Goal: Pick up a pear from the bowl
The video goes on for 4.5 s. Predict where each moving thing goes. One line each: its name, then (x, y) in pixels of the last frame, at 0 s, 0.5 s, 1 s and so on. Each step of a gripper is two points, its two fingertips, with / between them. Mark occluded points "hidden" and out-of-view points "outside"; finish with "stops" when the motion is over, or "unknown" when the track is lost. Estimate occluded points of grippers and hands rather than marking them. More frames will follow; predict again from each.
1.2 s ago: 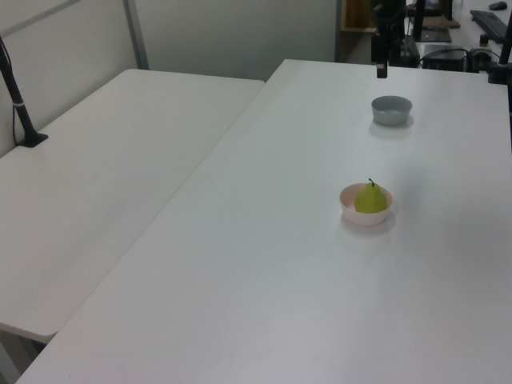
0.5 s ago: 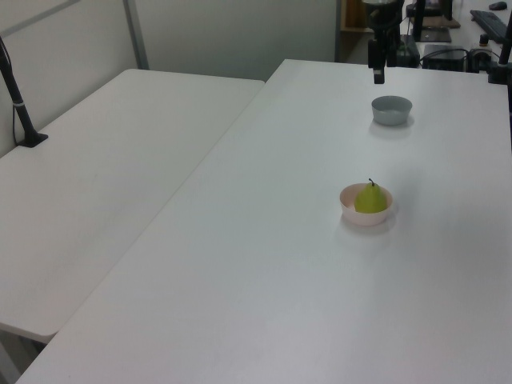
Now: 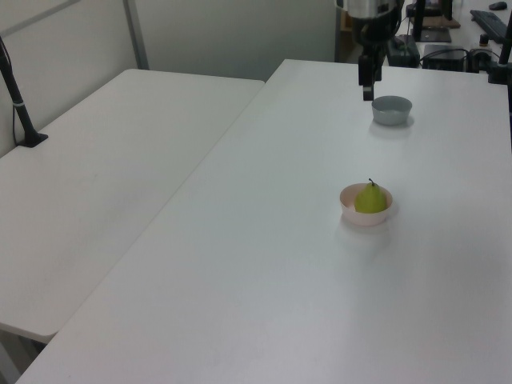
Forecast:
green pear: (370, 200) (370, 200) (370, 200) (370, 200) (371, 200) (372, 201) (372, 194) (372, 165) (366, 137) (356, 140)
gripper: (376, 83)/(369, 101) (366, 106)/(366, 126) (362, 150)/(368, 171) (358, 178)/(368, 201) (362, 187)/(373, 209) (365, 191)/(374, 209) (364, 190)/(373, 208) (368, 157)/(378, 174) (362, 122)/(364, 137) (355, 130)/(353, 145)

